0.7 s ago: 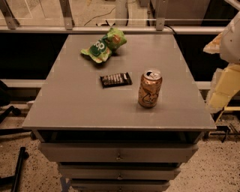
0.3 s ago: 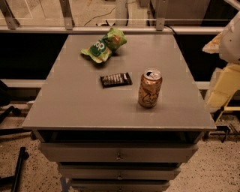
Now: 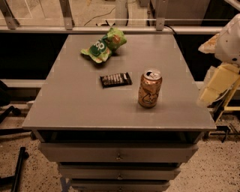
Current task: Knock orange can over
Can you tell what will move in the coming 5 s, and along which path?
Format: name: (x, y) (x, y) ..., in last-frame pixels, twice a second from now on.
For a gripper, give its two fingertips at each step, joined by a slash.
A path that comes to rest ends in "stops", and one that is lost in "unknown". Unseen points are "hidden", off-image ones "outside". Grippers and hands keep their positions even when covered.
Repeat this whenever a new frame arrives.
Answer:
orange soda can: (150, 88) (150, 88) (150, 88) (150, 88) (150, 88) (149, 88) (154, 86) (163, 85) (169, 86) stops
robot gripper: (200, 104)/(199, 49) (183, 100)/(181, 50) (169, 98)/(164, 51) (161, 103)/(153, 58) (154, 100)/(148, 64) (147, 94)/(145, 69) (150, 90)/(149, 69) (158, 88)/(156, 68) (162, 89)/(160, 70) (163, 91)/(161, 72) (162, 92)/(159, 72)

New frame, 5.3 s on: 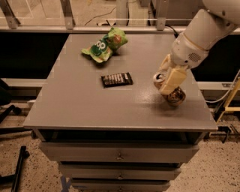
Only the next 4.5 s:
orange soda can: (169, 88) (171, 86) (167, 83) (163, 83) (161, 84) (159, 85) (157, 85) (156, 84) stops
robot gripper: (161, 92)/(158, 73) (162, 91)/(159, 71) (158, 89)/(155, 70) (154, 89)/(151, 70) (150, 91)/(148, 73) (146, 94)/(144, 75) (145, 95)/(142, 75) (146, 97)/(142, 72) (150, 102)/(143, 65) (160, 101)/(154, 60)

